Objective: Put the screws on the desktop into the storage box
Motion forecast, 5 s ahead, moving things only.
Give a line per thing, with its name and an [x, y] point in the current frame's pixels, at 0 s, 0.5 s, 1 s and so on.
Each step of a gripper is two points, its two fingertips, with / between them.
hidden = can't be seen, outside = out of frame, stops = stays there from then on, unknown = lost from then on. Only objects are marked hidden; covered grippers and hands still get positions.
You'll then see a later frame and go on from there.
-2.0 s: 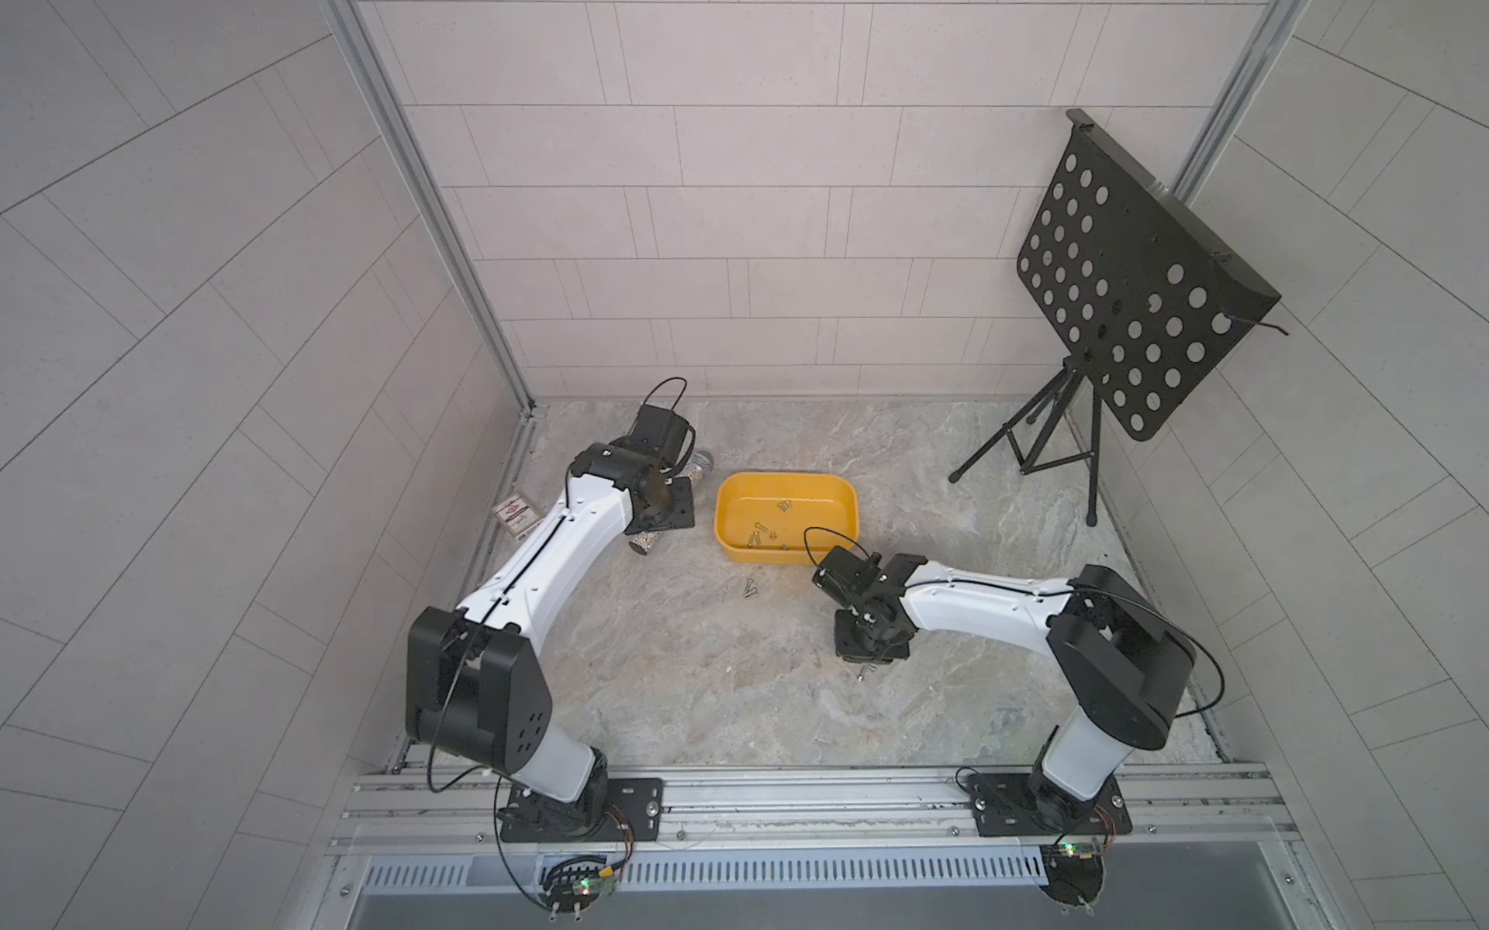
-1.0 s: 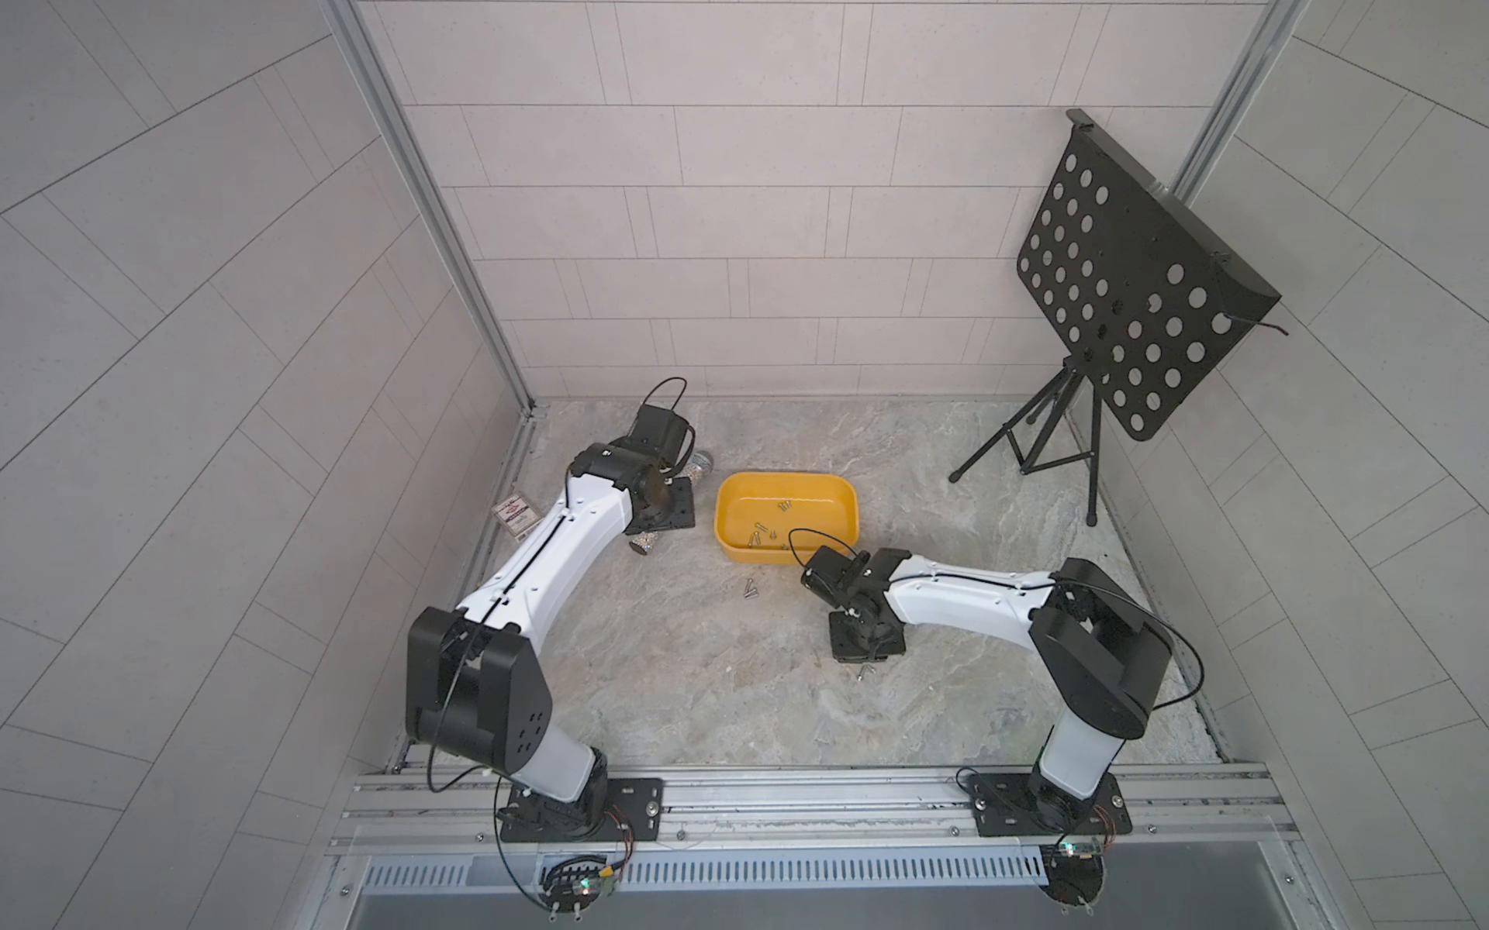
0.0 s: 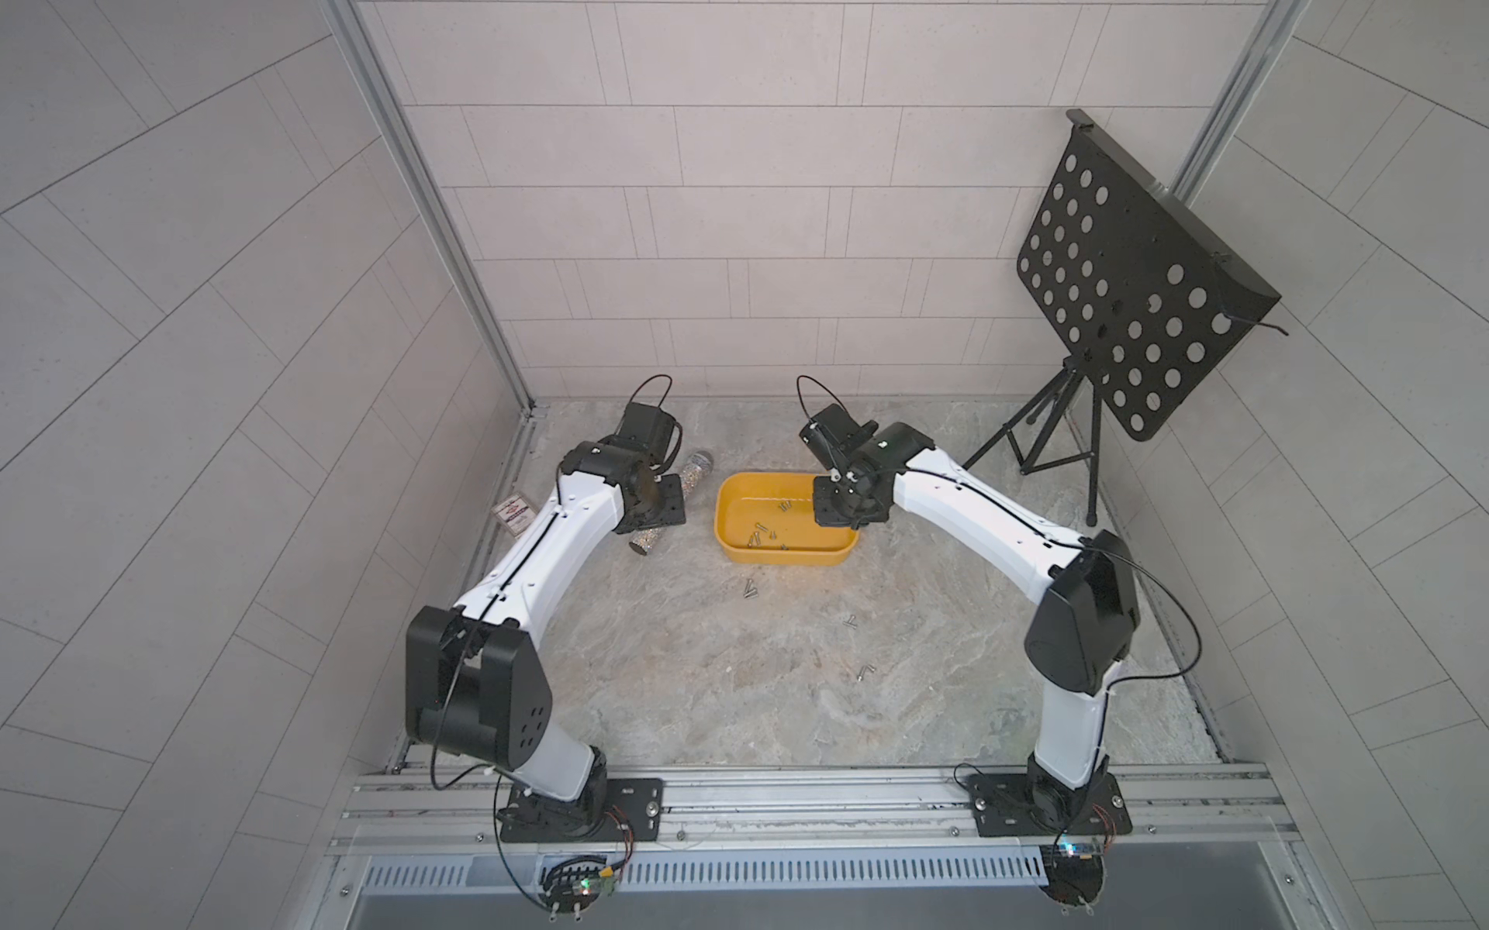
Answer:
left gripper: [642, 521]/[675, 518] [641, 519]/[673, 517] [640, 518]/[672, 516] [656, 535]/[688, 534] [684, 564]/[714, 564] [711, 592]/[739, 594] [731, 591]/[758, 593] [742, 584]/[765, 586] stops
right gripper: [842, 518]/[849, 518] [816, 518]/[824, 518] [805, 520]/[824, 518] [828, 531]/[849, 525] [859, 547]/[877, 537] [890, 564]/[904, 549] stops

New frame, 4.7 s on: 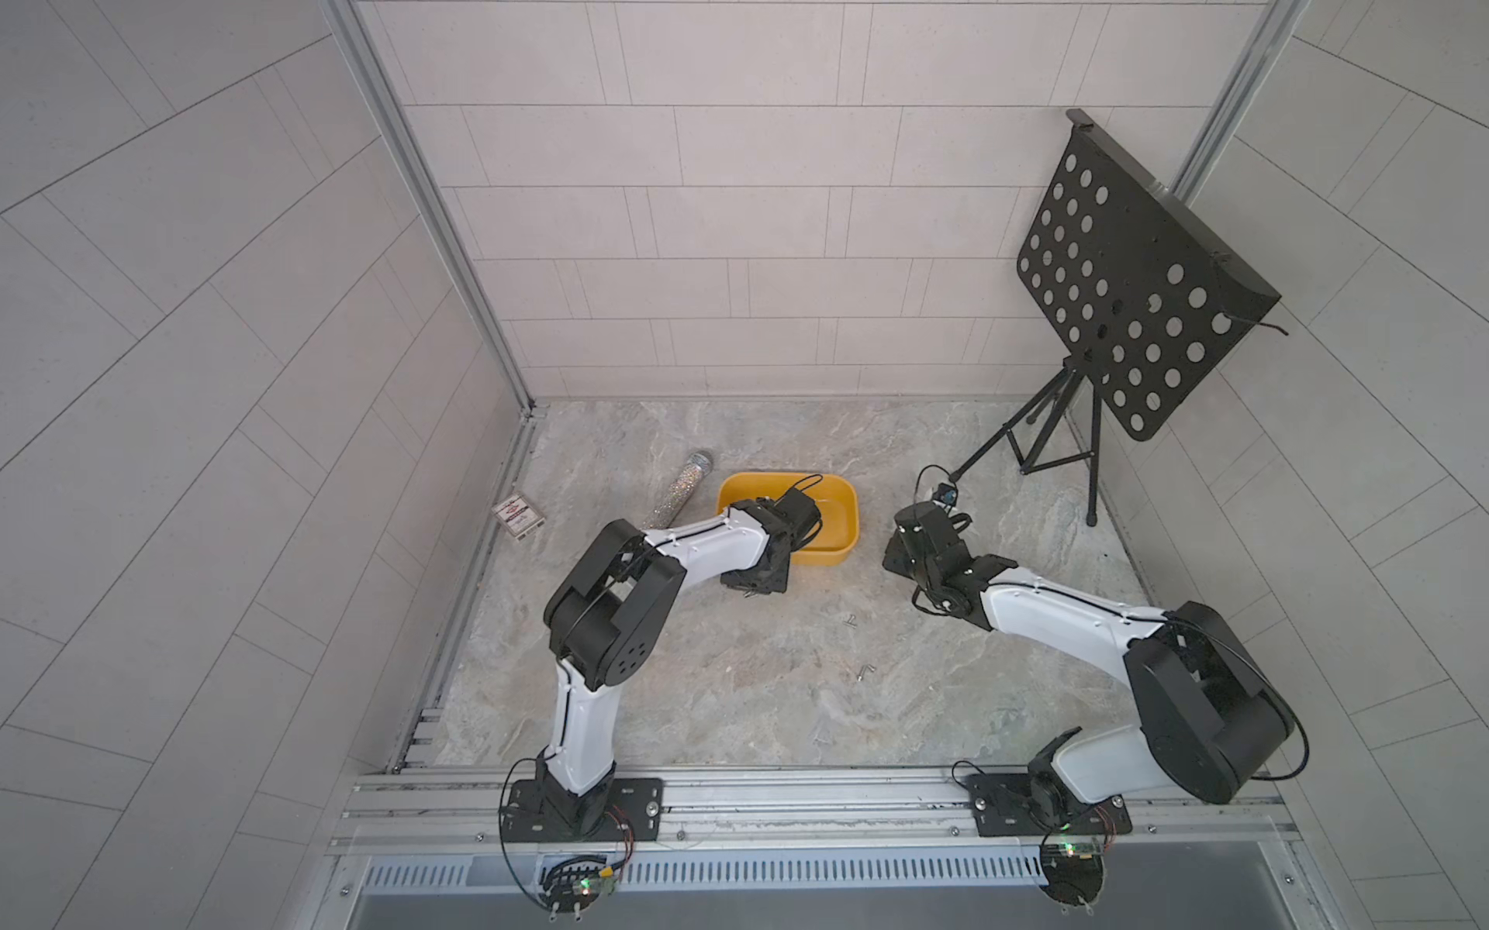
left gripper: [747, 581]/[761, 584] [745, 583]/[754, 585] [741, 581]/[748, 583] [740, 571]/[747, 574] [755, 542]/[762, 545] [770, 523]/[777, 526] [777, 519]/[784, 522] [774, 520]/[791, 524] [740, 520]/[764, 524] [691, 519]/[716, 521] [656, 542]/[682, 544]
right gripper: [891, 570]/[905, 553] [891, 570]/[905, 553] [891, 570]/[905, 553] [890, 570]/[904, 553] [889, 570]/[903, 553] [890, 569]/[904, 553] [893, 568]/[907, 551] [892, 567]/[906, 551] [885, 577]/[899, 562] [874, 593]/[890, 581] [886, 637]/[910, 639]

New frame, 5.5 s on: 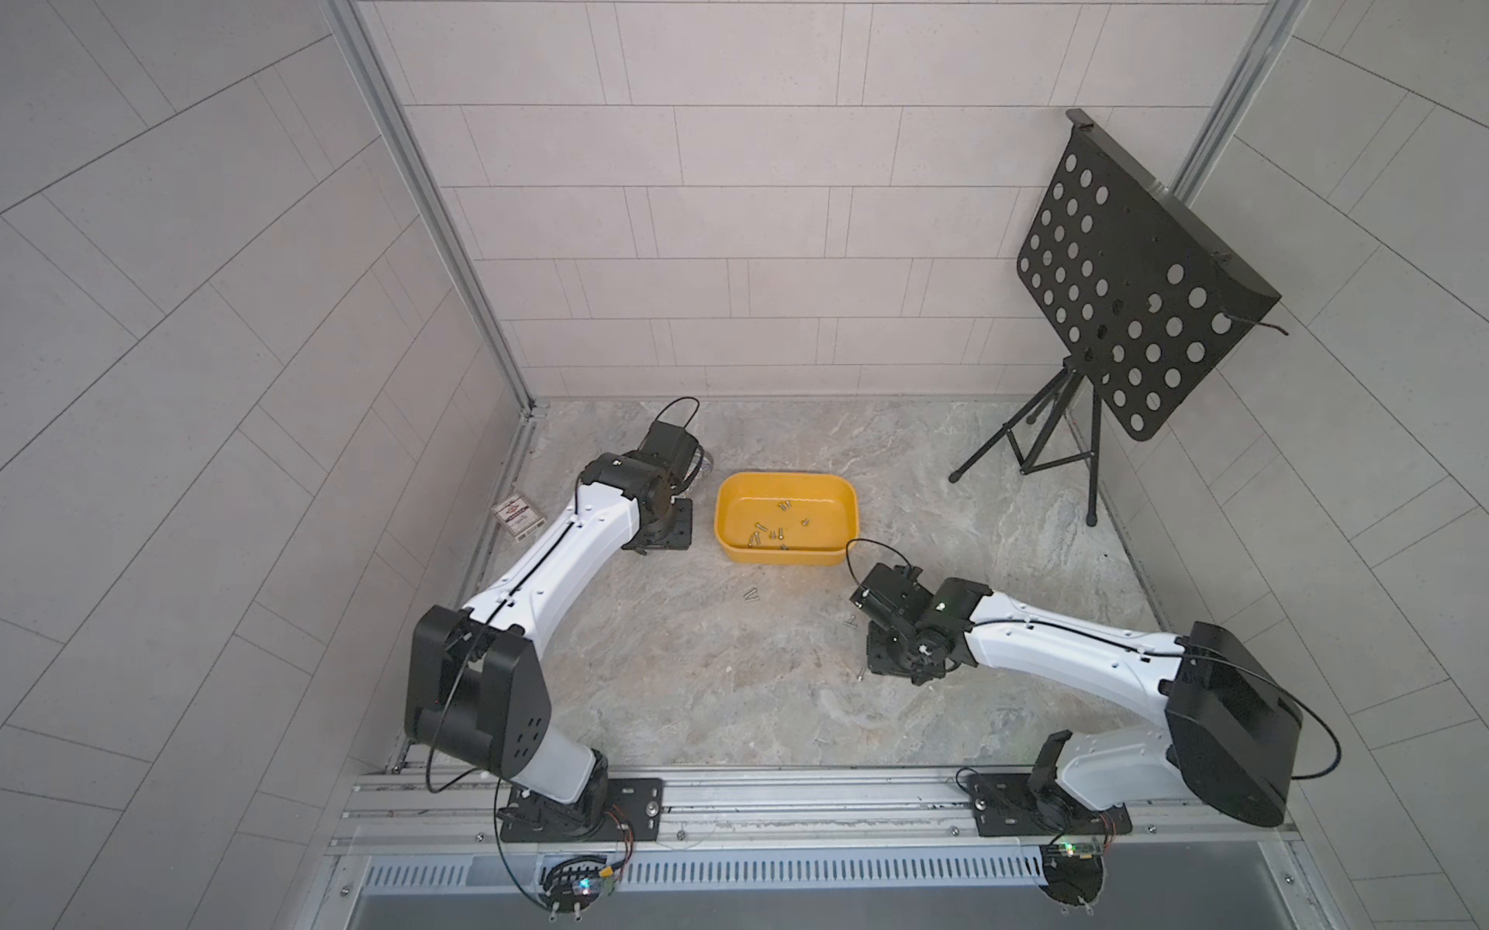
right gripper: [882, 663]/[905, 665] [861, 674]/[884, 674] [854, 674]/[877, 674] [854, 673]/[873, 673] [854, 670]/[865, 670] [854, 667]/[861, 667] [853, 650]/[860, 650] [858, 568]/[865, 568] [841, 528]/[853, 528] [821, 519]/[839, 519] [840, 530]/[863, 528]

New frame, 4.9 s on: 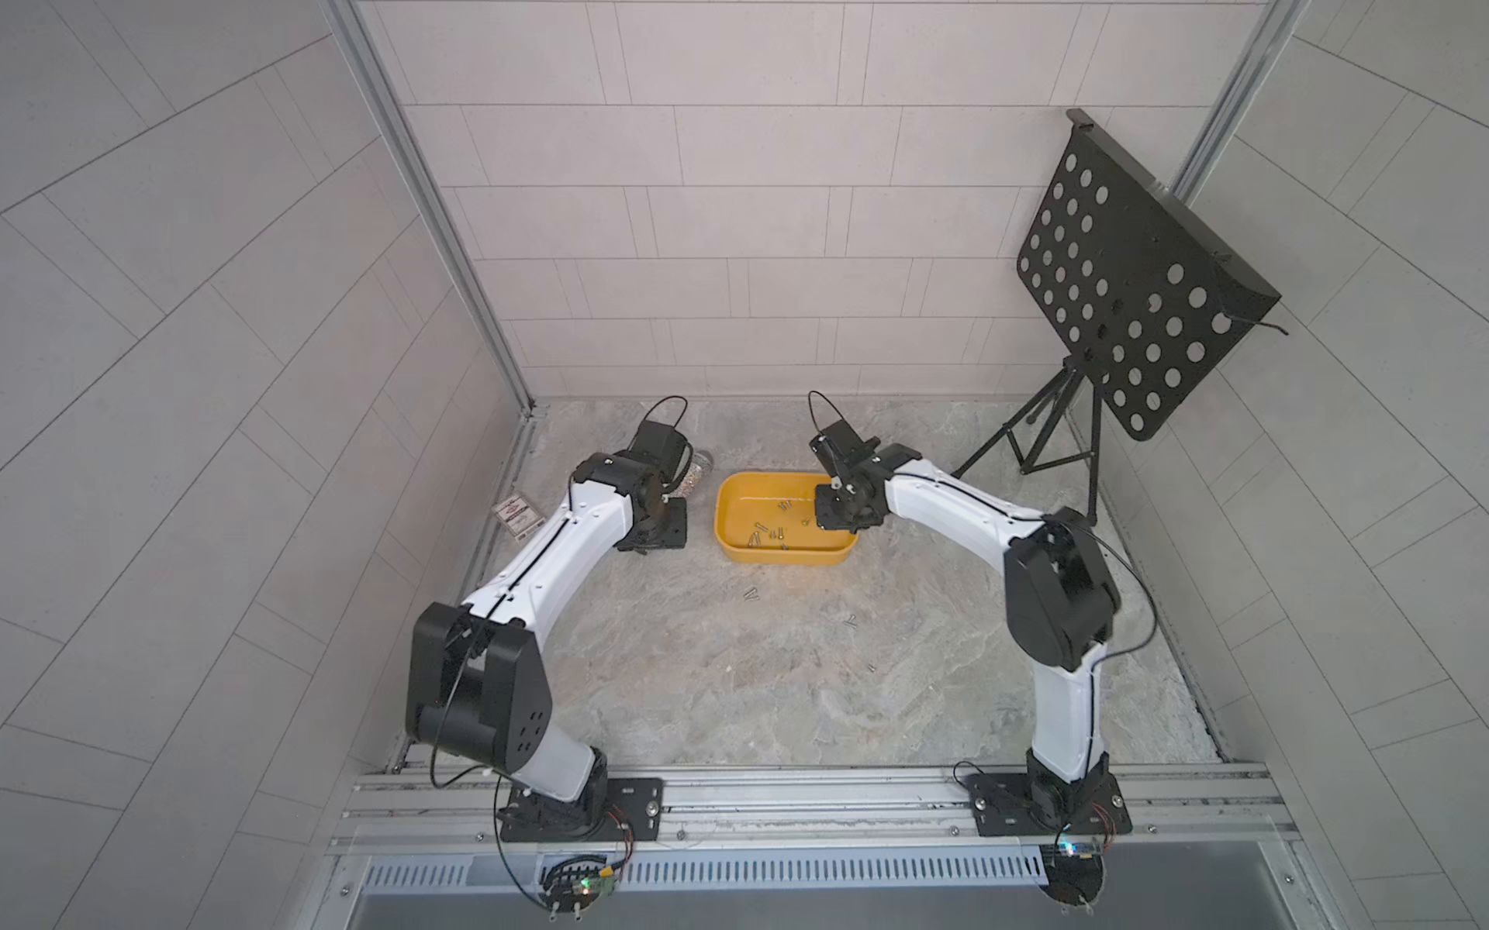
left gripper: [649, 542]/[675, 544] [649, 542]/[675, 544] [653, 544]/[679, 546] [690, 564]/[716, 569] [724, 579]/[749, 584] [735, 582]/[761, 586] [739, 587]/[762, 591] [741, 590]/[760, 592] stops
right gripper: [831, 523]/[854, 521] [879, 556]/[900, 556] [894, 586]/[913, 582] stops

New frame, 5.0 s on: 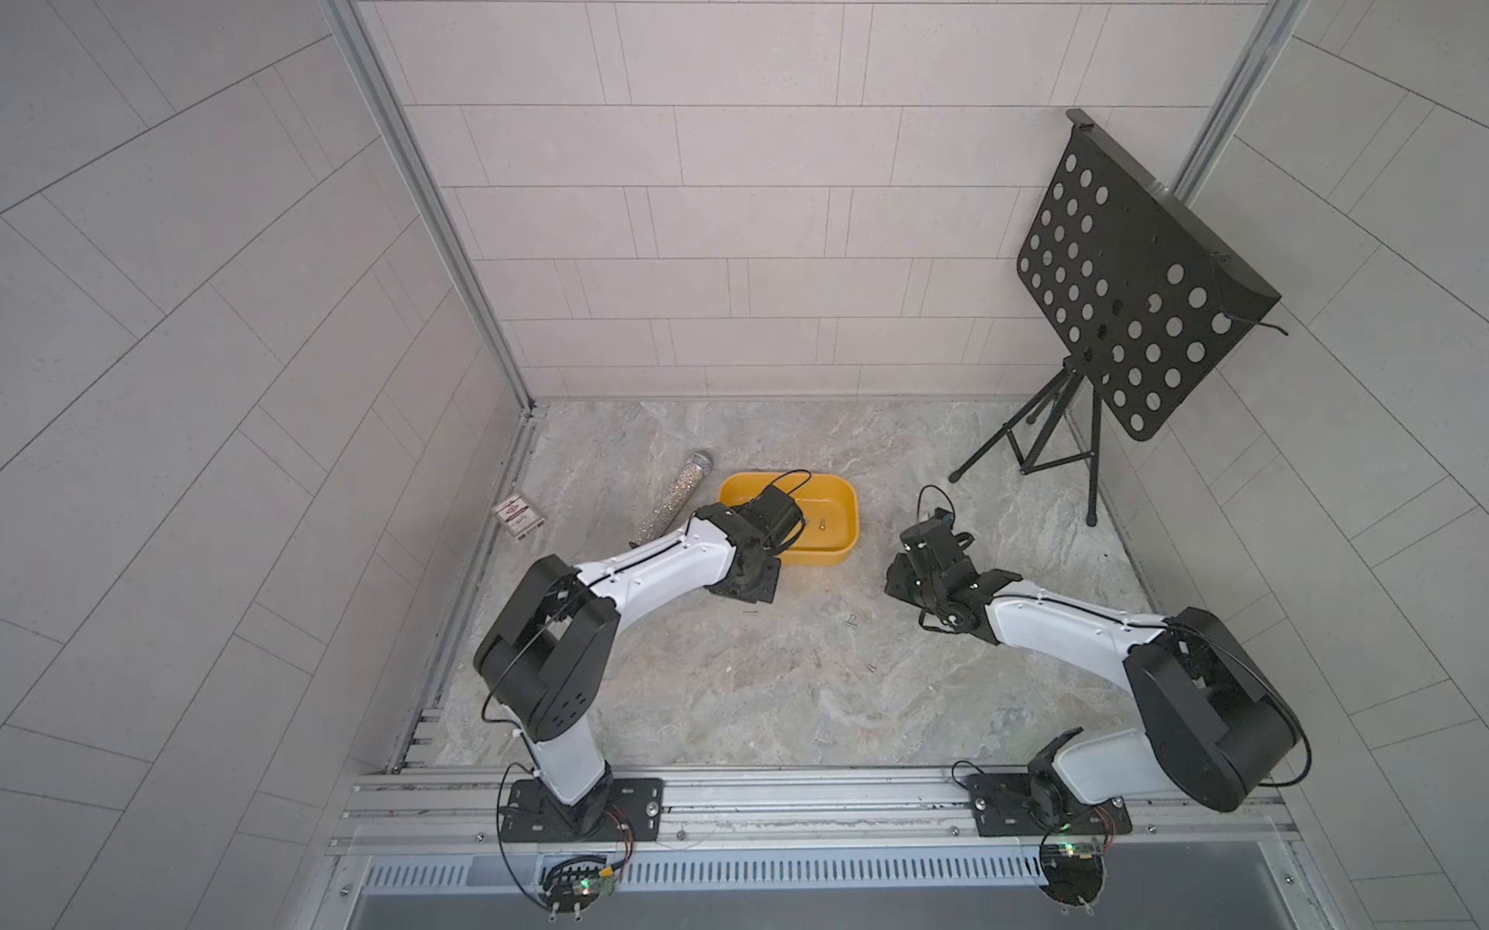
left gripper: [742, 588]/[749, 591] [757, 545]/[764, 547] [768, 523]/[777, 525] [761, 522]/[776, 525] [755, 521]/[775, 525] [724, 526]/[748, 530] [672, 537]/[697, 539] [655, 541]/[681, 543] stops
right gripper: [893, 593]/[907, 577] [891, 593]/[905, 577] [891, 593]/[905, 577] [890, 593]/[904, 577] [889, 593]/[903, 577] [889, 594]/[903, 577] [889, 595]/[903, 579] [887, 605]/[903, 592] [900, 623]/[919, 616] [891, 651]/[913, 643] [869, 658]/[890, 649]

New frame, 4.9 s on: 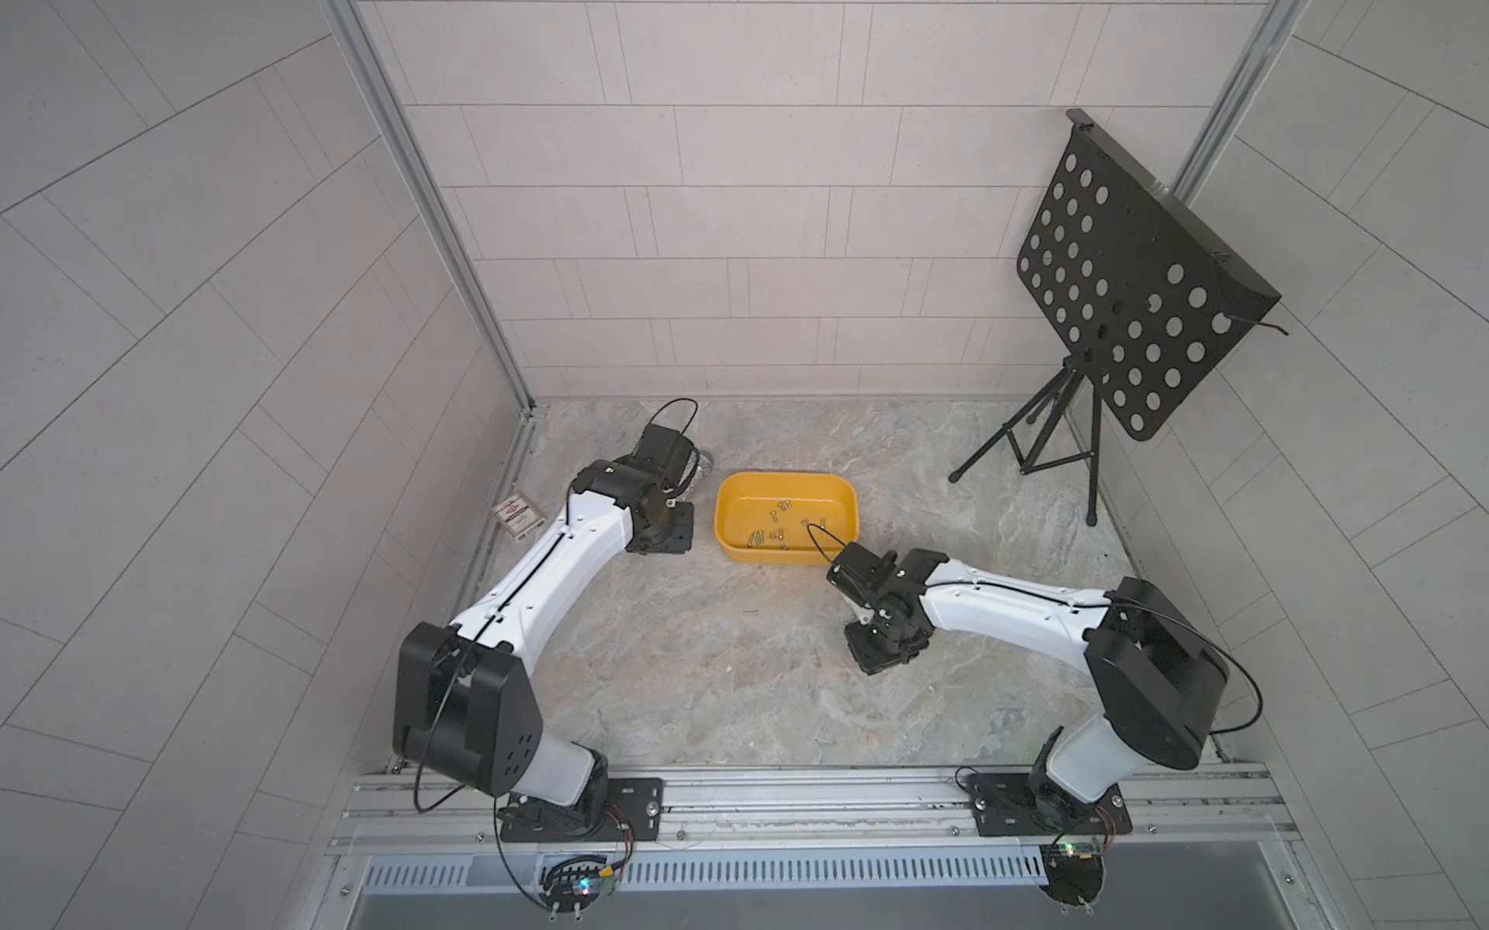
right gripper: [870, 658]/[891, 649] [866, 658]/[886, 649] [869, 659]/[882, 653] [870, 660]/[879, 656] [866, 651]/[873, 646] [832, 581]/[839, 577] [800, 528]/[807, 525] [800, 529]/[814, 524] [811, 533]/[832, 526] [858, 551]/[881, 548] [885, 568]/[902, 557]

